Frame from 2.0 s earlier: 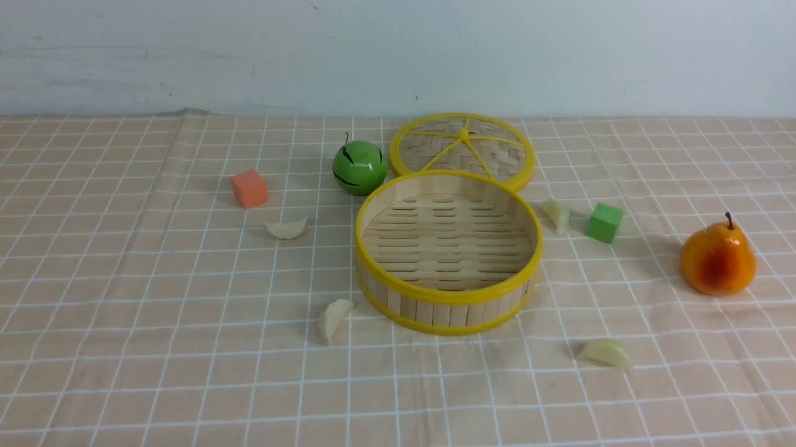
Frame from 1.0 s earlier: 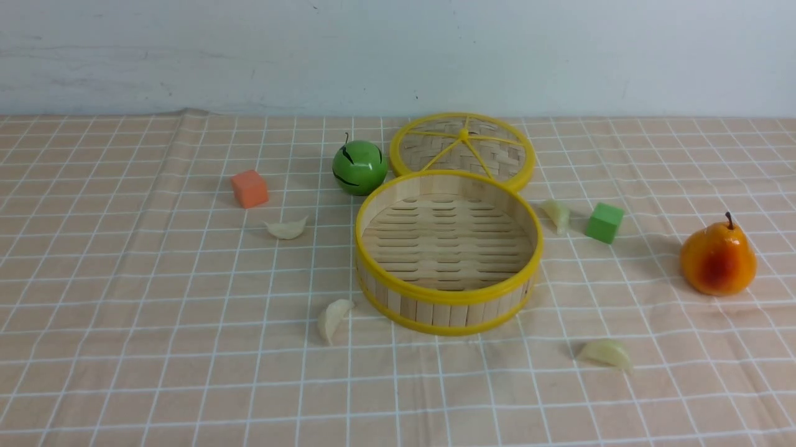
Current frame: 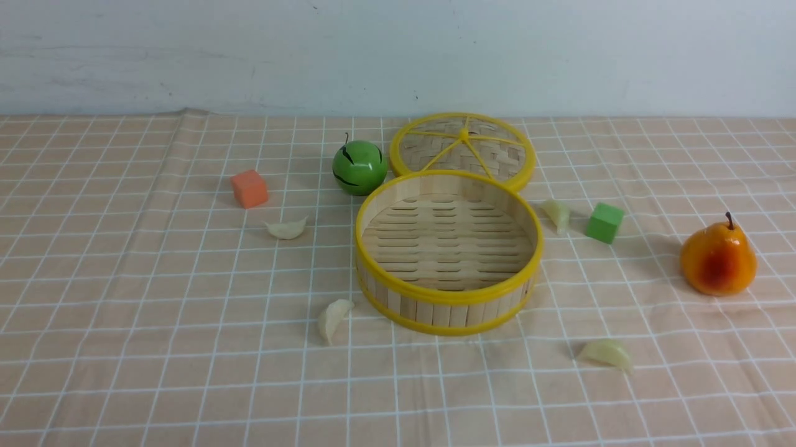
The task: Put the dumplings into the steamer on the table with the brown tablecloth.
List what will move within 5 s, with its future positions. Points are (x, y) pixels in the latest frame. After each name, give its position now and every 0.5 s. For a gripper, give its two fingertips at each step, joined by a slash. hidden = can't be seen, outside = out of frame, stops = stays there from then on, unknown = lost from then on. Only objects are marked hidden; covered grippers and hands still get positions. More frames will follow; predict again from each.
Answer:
white dumpling: (333, 319) (333, 319) (333, 319) (333, 319) (333, 319) (343, 309) (383, 278) (415, 269) (421, 271) stops
robot's left gripper: outside outside (14, 209)/(14, 209) (246, 304)/(246, 304) (305, 286)/(345, 298) (313, 318)/(331, 323) (396, 228)/(414, 230) (404, 268)/(426, 274) (302, 160)/(344, 181) (274, 198)/(309, 215) (291, 222)/(307, 230)
robot's right gripper: outside outside outside (734, 420)/(736, 420) (701, 427)/(703, 426) (694, 423)/(697, 422) (687, 411)/(691, 411) (686, 409)/(692, 408) (685, 407)/(692, 407) (684, 399)/(692, 398) (684, 394)/(694, 393)

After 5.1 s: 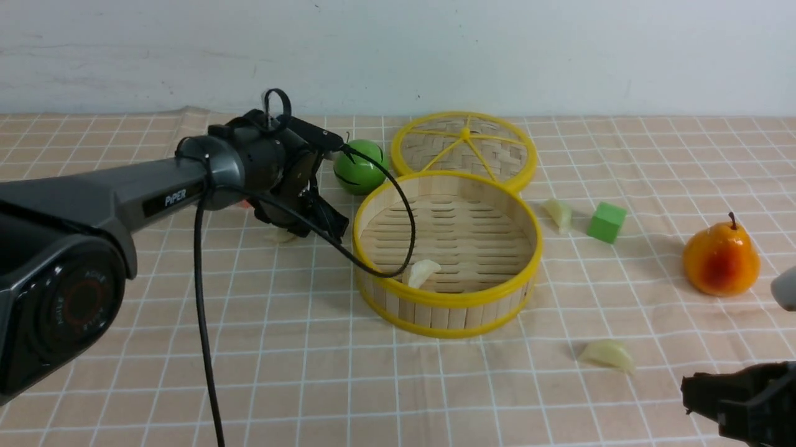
white dumpling: (291, 231) hidden hidden (420, 226) stops
pale green dumpling: (606, 355) (606, 355) (606, 355) (606, 355) (606, 355) (606, 355) (598, 364) (596, 368) (593, 358) (543, 274) (484, 272)
robot's left gripper: (291, 218)/(305, 224) (399, 153)/(416, 157) (417, 212)/(439, 223) outside (85, 123)/(85, 123) outside (2, 410)/(2, 410) (2, 398)/(2, 398) stops
robot's right gripper: (684, 394)/(694, 393) (683, 392)/(694, 391) (680, 395)/(692, 393) (668, 418)/(681, 414) (621, 395)/(649, 387) (607, 346)/(633, 331) (598, 358)/(612, 346) (558, 279)/(559, 277) (575, 374)/(603, 362) (542, 292)/(561, 285) (458, 274)/(473, 262)

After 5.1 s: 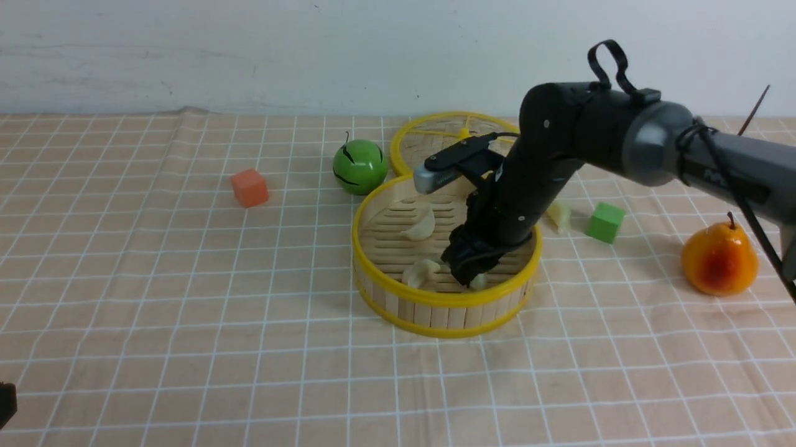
pale green dumpling: (556, 215) (556, 215) (558, 216) hidden hidden (456, 230) stops
robot's right gripper: (459, 278)/(479, 263) (525, 145)/(567, 130) (535, 219)/(566, 214) (527, 144)/(544, 141) (447, 223)/(477, 213) outside outside outside (772, 427)/(774, 426) outside outside

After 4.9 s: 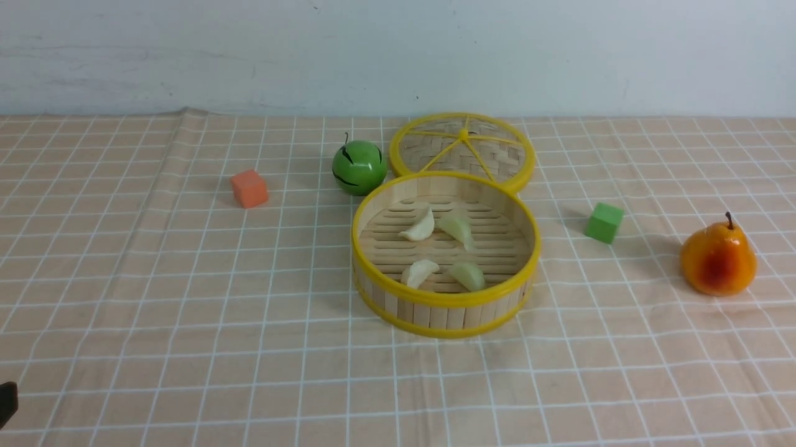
robot's left gripper: outside/(6, 397) outside/(6, 397) outside outside outside outside stops

